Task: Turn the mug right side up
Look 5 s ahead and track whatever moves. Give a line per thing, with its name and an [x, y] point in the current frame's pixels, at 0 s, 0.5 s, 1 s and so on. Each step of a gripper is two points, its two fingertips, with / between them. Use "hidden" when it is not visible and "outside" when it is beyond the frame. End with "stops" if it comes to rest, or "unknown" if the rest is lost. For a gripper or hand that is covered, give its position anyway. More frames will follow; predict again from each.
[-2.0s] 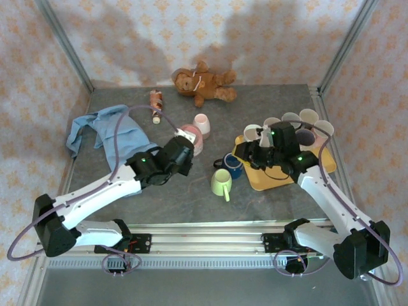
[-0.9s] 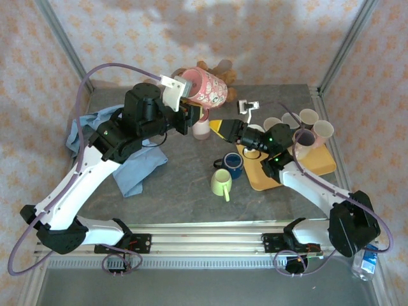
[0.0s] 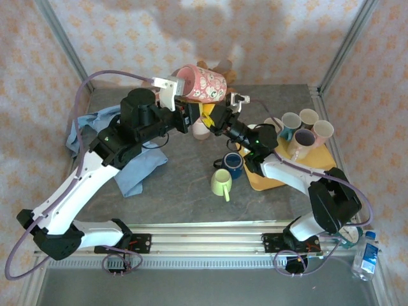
pink patterned mug: [201, 85] [200, 86] [221, 107] [241, 128] [257, 139] [272, 149] hidden hidden hidden hidden hidden
robot's left gripper: [197, 102]/[200, 103] [183, 100]/[195, 103] [167, 106]/[186, 108] [169, 119]/[190, 125] [172, 129]/[194, 136] [174, 138]/[194, 144] [176, 142]/[197, 147] [177, 146]/[197, 150] [173, 145]/[195, 148] [181, 152]/[203, 153] [195, 166]/[213, 164]
robot's right gripper: [202, 107]/[199, 109] [202, 108]/[201, 109] [225, 117]/[226, 118] [250, 142]/[253, 142] [272, 158]/[275, 159] [283, 163]/[286, 164] [284, 165]/[287, 166] [283, 166]/[286, 166] [278, 163]/[287, 165] [271, 155]/[282, 159] [261, 158]/[272, 162]

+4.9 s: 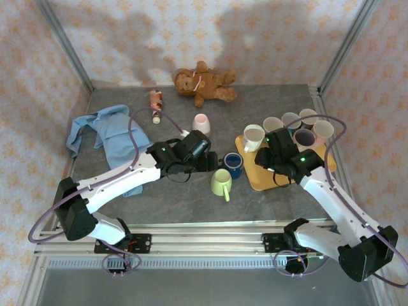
pink patterned mug: hidden [280, 154] [280, 154] [280, 154] [280, 154] [280, 154] [280, 154] [279, 148] [277, 136] [276, 129] [276, 129]
yellow tray: [286, 158] [286, 158] [286, 158] [286, 158] [286, 158] [286, 158] [285, 158] [284, 152] [282, 141] [281, 133] [281, 133]
white mug: [252, 138] [252, 138] [252, 138] [252, 138] [252, 138] [252, 138] [252, 137] [252, 132] [251, 122] [250, 115] [250, 115]
light blue mug: [272, 130] [272, 130] [272, 130] [272, 130] [272, 130] [272, 130] [272, 130] [271, 124] [269, 114] [268, 107] [268, 107]
teal mug: [289, 125] [289, 125] [289, 125] [289, 125] [289, 125] [289, 125] [289, 125] [289, 120] [286, 109] [284, 103] [284, 103]
dark mug with cream interior: [307, 120] [307, 120] [307, 120] [307, 120] [307, 120] [307, 120] [307, 120] [306, 115] [303, 105] [301, 98] [301, 98]
pale pink mug: [321, 133] [321, 133] [321, 133] [321, 133] [321, 133] [321, 133] [321, 133] [319, 128] [316, 116] [314, 109] [314, 109]
pearly mug with purple interior: [302, 143] [302, 143] [302, 143] [302, 143] [302, 143] [302, 143] [302, 143] [300, 138] [298, 126] [296, 119] [296, 119]
robot's left gripper: [193, 162]/[213, 161] [206, 174]/[222, 172] [205, 168]/[221, 168] [199, 163]/[213, 164] [211, 165]/[224, 167] [212, 166]/[224, 168] [211, 166]/[223, 168] [210, 165]/[222, 166] [208, 163]/[220, 165] [206, 162]/[218, 162] [190, 159]/[205, 158]
robot's right gripper: [261, 157]/[272, 161] [272, 159]/[280, 166] [279, 182]/[284, 189] [284, 184]/[287, 189] [280, 184]/[283, 190] [279, 184]/[281, 187] [280, 185]/[280, 185] [279, 179]/[279, 179] [278, 167]/[278, 167] [277, 157]/[277, 158] [282, 151]/[285, 157]

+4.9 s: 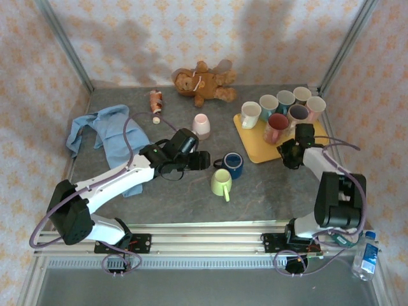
light green mug: [221, 184] [221, 184] [221, 184] [221, 184] [221, 184] [221, 184] [221, 184] [221, 182] [215, 173] [208, 158] [203, 130]
robot's left gripper: [192, 160]/[207, 160] [187, 157]/[201, 155] [210, 175]/[223, 175] [215, 189]/[227, 187] [220, 192]/[230, 190] [221, 191]/[228, 189] [223, 191]/[228, 189] [223, 191]/[226, 190] [216, 181]/[219, 180] [209, 169]/[212, 168] [197, 141]/[199, 141]
robot's right gripper: [280, 151]/[283, 158] [286, 159]/[291, 165] [280, 166]/[286, 171] [278, 164]/[284, 169] [276, 161]/[282, 166] [269, 164]/[275, 169] [268, 164]/[274, 169] [268, 164]/[274, 169] [267, 165]/[273, 169] [261, 162]/[266, 167] [248, 142]/[250, 149]

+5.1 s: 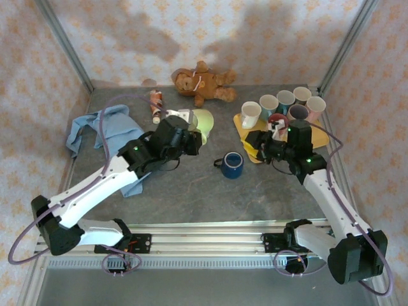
light green mug: [201, 124] [204, 103] [208, 97] [210, 92] [210, 93] [210, 94] [215, 105] [236, 118] hidden hidden hidden
robot's left gripper: [197, 136]/[199, 136] [200, 116]/[202, 117] [203, 111]/[205, 112] [205, 107]/[207, 108] [206, 106]/[208, 107] [200, 108]/[210, 112] [188, 116]/[202, 121] [180, 124]/[196, 130] [180, 126]/[197, 132] [185, 127]/[201, 133] [185, 128]/[200, 134]
robot's right gripper: [242, 139]/[245, 146] [224, 129]/[225, 131] [214, 120]/[214, 120] [212, 109]/[209, 110] [211, 108]/[211, 108] [215, 112]/[215, 112] [223, 120]/[224, 120] [243, 131]/[245, 132] [265, 141]/[267, 141] stops

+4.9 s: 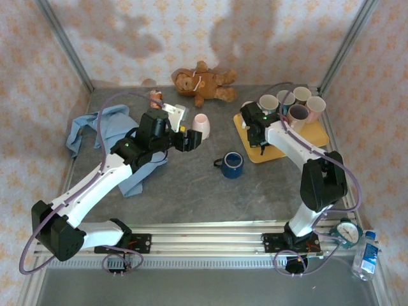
dark blue mug: [231, 165] [231, 165] [231, 165] [231, 165] [231, 165] [231, 165] [231, 165] [231, 165] [232, 166] [233, 167] [227, 147]
robot's left gripper: [185, 128]/[200, 134] [184, 129]/[199, 135] [184, 138]/[197, 148] [194, 139]/[203, 155] [208, 145]/[211, 160] [218, 151]/[217, 165] [222, 155]/[220, 166] [222, 160]/[220, 167] [223, 160]/[221, 167] [223, 163]/[222, 165] [217, 157]/[217, 159]
robot's right gripper: [263, 140]/[265, 140] [260, 140]/[262, 140] [256, 139]/[263, 138] [245, 138]/[255, 138] [248, 150]/[255, 153] [253, 153]/[260, 156] [257, 156]/[264, 160] stops

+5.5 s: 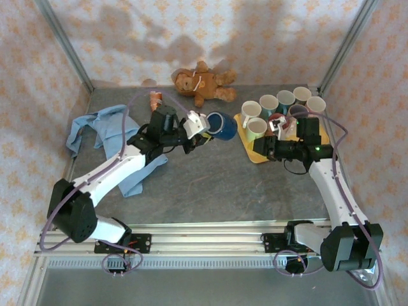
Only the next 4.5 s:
dark blue mug: [221, 126] [217, 112] [213, 97] [213, 93] [213, 92] [214, 90] [214, 89] [213, 87] [212, 85] [224, 87]
robot's left gripper: [209, 133]/[210, 135] [203, 117]/[204, 119] [203, 106]/[204, 108] [204, 106]/[205, 108] [205, 105]/[206, 107] [206, 104]/[207, 105] [207, 104]/[208, 105] [207, 102]/[208, 104] [203, 98]/[210, 107] [198, 110]/[209, 123]
robot's right gripper: [249, 147]/[252, 149] [244, 136]/[246, 135] [225, 132]/[227, 129] [219, 124]/[220, 120] [212, 123]/[213, 118] [212, 118]/[213, 112] [212, 110]/[212, 106] [210, 106]/[210, 105] [212, 105]/[212, 104] [227, 107]/[228, 107]

